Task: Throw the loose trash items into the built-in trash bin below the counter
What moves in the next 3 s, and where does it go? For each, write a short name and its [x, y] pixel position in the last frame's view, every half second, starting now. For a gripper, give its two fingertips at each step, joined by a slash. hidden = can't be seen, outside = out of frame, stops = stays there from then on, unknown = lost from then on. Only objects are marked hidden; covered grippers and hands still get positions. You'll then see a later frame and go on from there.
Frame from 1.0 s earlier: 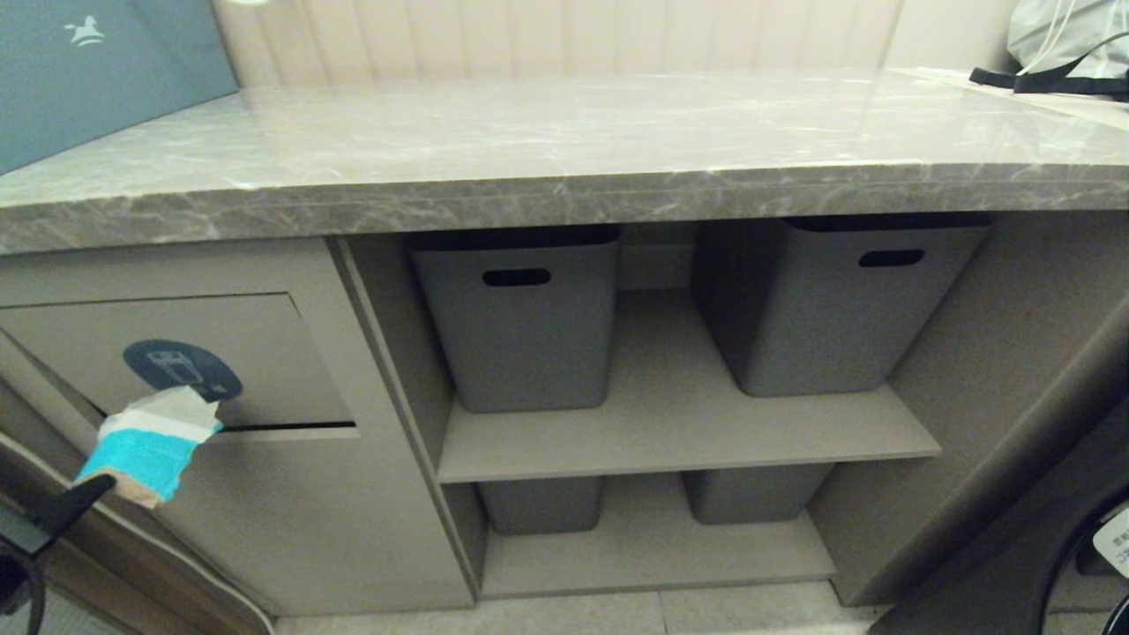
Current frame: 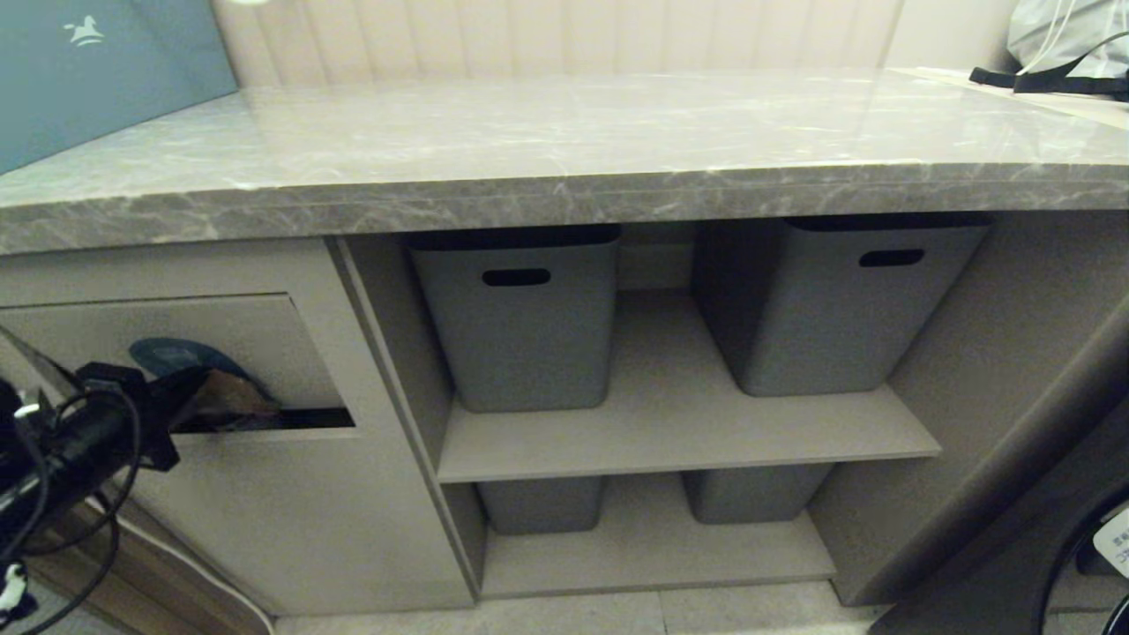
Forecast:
teal and white paper wrapper: [228, 395] [320, 403] [323, 408] [323, 411] hidden hidden hidden
trash bin flap with blue sticker: [180, 355] [169, 329] [171, 331] [180, 354] [182, 369] stops
robot's left gripper: [208, 372]/[208, 370] [246, 372]/[232, 329] [232, 392]/[210, 328] [167, 442]/[151, 384] [174, 521]/[177, 520] outside outside

